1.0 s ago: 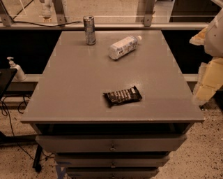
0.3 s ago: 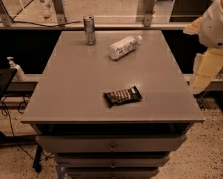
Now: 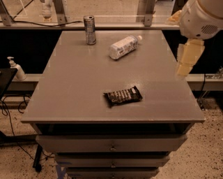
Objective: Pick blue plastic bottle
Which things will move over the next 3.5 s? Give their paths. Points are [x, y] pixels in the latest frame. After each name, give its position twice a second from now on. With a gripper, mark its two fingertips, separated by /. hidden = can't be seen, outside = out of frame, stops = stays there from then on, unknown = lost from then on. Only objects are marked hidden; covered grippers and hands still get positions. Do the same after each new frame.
clear plastic bottle with blue label: [124, 47] [124, 47] [124, 47] [124, 47] [124, 47] [124, 47] [124, 44] [124, 41]
robot gripper: [180, 78]/[167, 22] [160, 70]/[143, 22] [143, 67]/[126, 24] [135, 63]/[120, 26] [134, 61]/[120, 28] [132, 60]/[121, 35] [131, 54]/[123, 36] [130, 49]/[124, 34]

